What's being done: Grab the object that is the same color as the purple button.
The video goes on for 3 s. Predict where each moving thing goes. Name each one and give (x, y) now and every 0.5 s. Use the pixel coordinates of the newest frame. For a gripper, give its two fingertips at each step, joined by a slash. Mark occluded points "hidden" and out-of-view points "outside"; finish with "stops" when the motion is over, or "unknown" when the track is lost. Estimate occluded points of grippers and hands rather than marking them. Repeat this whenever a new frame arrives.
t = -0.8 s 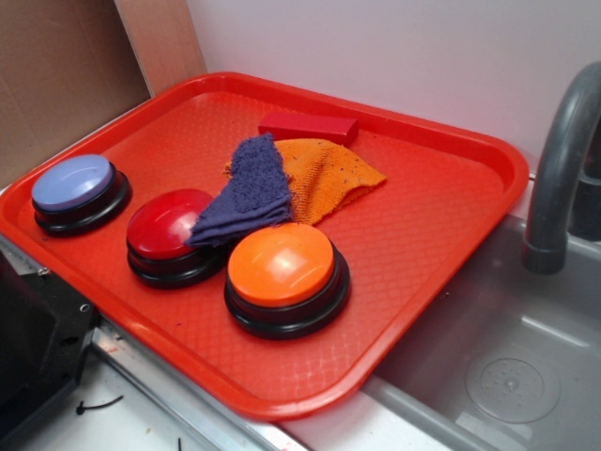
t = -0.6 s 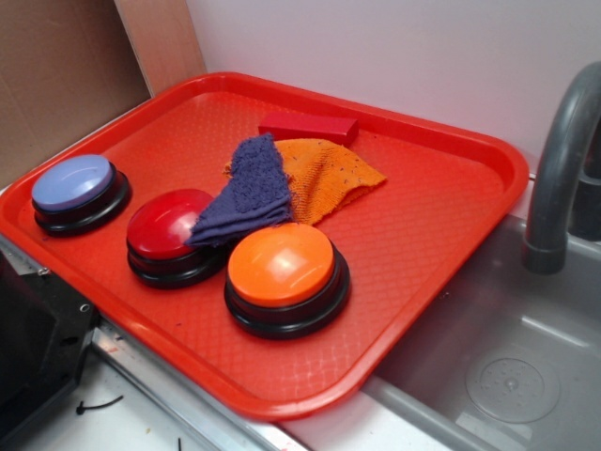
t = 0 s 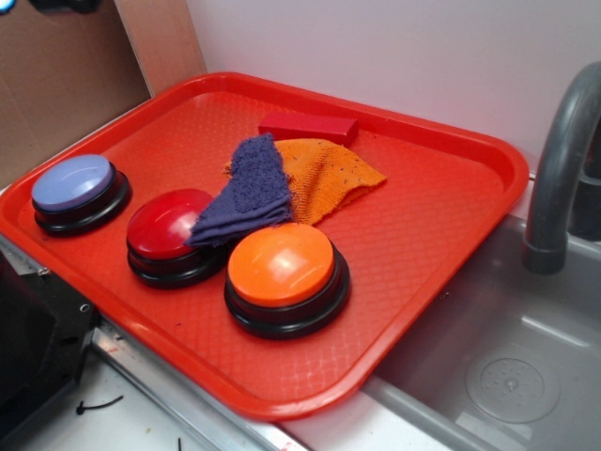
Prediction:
purple cloth: (248, 195) (248, 195) (248, 195) (250, 198) (249, 199) (235, 177) (223, 155)
robot's right gripper: (15, 10)/(85, 8) (131, 80)/(212, 61) (216, 150)/(291, 136) (242, 185)/(315, 177) (240, 182)/(300, 175) (250, 176)/(283, 173) (225, 59)/(254, 54)

